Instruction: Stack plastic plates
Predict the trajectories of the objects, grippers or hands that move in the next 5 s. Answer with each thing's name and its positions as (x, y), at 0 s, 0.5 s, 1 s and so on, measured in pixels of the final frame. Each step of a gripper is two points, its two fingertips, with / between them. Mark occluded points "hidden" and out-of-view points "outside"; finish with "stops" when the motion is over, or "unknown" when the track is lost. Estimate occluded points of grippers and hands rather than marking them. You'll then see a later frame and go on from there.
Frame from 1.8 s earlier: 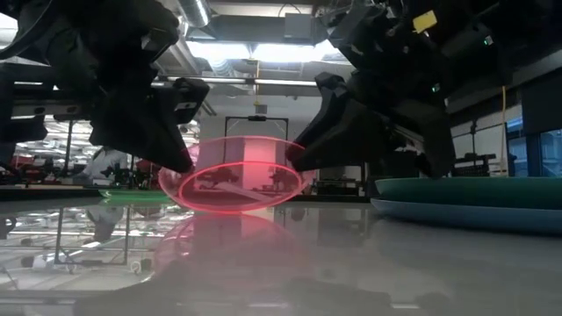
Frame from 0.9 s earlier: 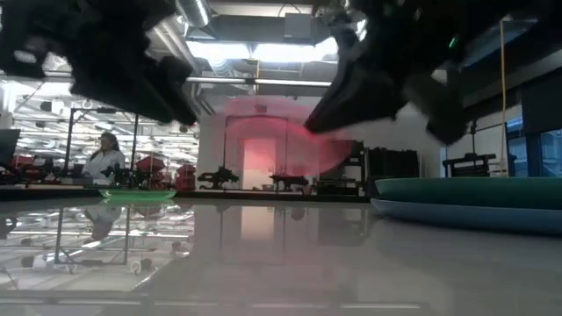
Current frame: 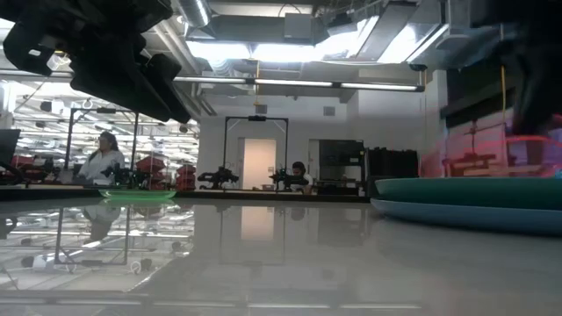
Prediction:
translucent green plate: (138, 195) (138, 195) (138, 195) (138, 195) (138, 195) (138, 195) (145, 195) (190, 197) (246, 190) (248, 189) (252, 185)
robot's left gripper: (188, 120)/(170, 119) (188, 120)/(170, 119) (203, 120)/(194, 119) (170, 147)/(173, 153) (150, 170)/(155, 177) (148, 191)/(152, 199) (158, 196)/(158, 196) (183, 200)/(183, 200) (210, 187)/(209, 187) (209, 185)/(209, 185) (214, 180)/(214, 180)
robot's right gripper: (526, 117)/(525, 117) (525, 141)/(517, 139) (437, 84)/(427, 85) (375, 86)/(372, 89) (368, 91)/(366, 94) (368, 92)/(366, 95) (368, 92)/(366, 95) (361, 99)/(359, 101) (322, 140)/(318, 135) (284, 152)/(279, 144) (286, 159)/(284, 155)

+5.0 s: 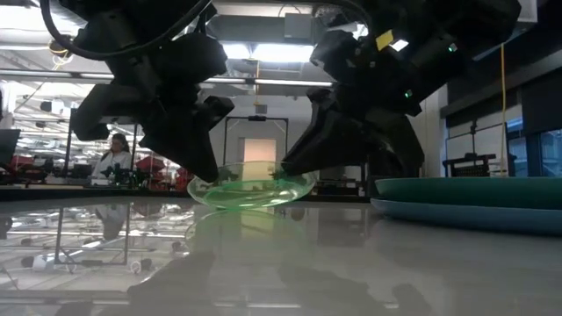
translucent green plate: (252, 185) (248, 184) (287, 159) (400, 131) (487, 140) hidden hidden hidden hidden hidden hidden
robot's left gripper: (214, 180)/(214, 180) (215, 179)/(214, 179) (218, 155)/(204, 158) (204, 134)/(191, 137) (200, 134)/(187, 133) (42, 142)/outside outside outside outside outside (49, 145)/(48, 145)
robot's right gripper: (286, 159)/(284, 155) (285, 156)/(285, 156) (297, 127)/(297, 127) (421, 69)/(421, 69) (500, 105)/(500, 106) (504, 121)/(497, 125) (465, 81)/(460, 97) (454, 83)/(450, 96) (452, 82)/(449, 95) (446, 76)/(444, 90) (391, 2)/(388, 28)

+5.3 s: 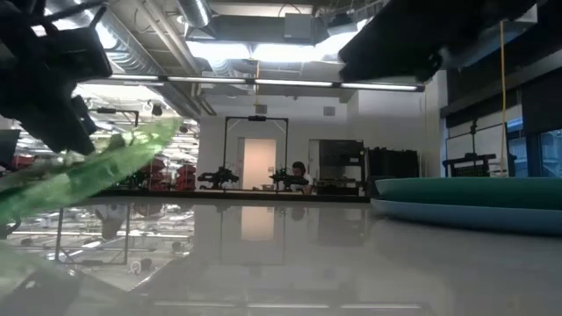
translucent green plate: (72, 176) (87, 196) (98, 215) (102, 219) (145, 189) (189, 159) (306, 117) (439, 87) (499, 122) (503, 168) hidden
robot's left gripper: (90, 151)/(89, 150) (133, 166)/(132, 165) (144, 163)/(133, 152) (135, 91)/(116, 76) stops
robot's right gripper: (344, 38)/(345, 57) (306, 77)/(309, 93) (277, 51)/(269, 69) (179, 147)/(176, 125) (160, 204)/(158, 189) (182, 192)/(182, 192) (318, 68)/(318, 68) (463, 24)/(463, 24) (535, 73)/(535, 73) (529, 136)/(529, 136) (520, 158)/(515, 155)

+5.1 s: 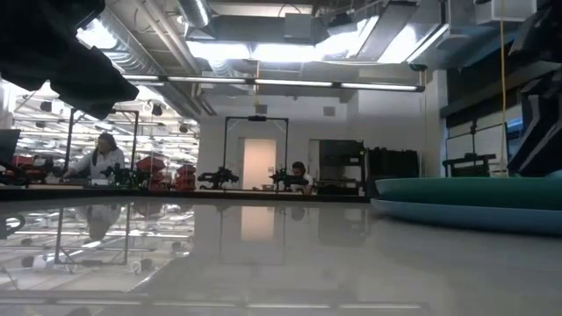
robot's left gripper: (135, 93)/(118, 79) (137, 92)/(120, 78) (220, 70)/(214, 60) (186, 47)/(182, 41) (146, 54)/(146, 53) (128, 46)/(128, 46) (127, 56)/(127, 56) (138, 73)/(138, 72) stops
robot's right gripper: (527, 161)/(518, 157) (488, 80)/(479, 83) (395, 103)/(392, 106) (402, 83)/(401, 85) (448, 47)/(447, 48) (472, 41)/(471, 41) (471, 39)/(471, 39) (473, 51)/(473, 52) (471, 67)/(470, 67) stops

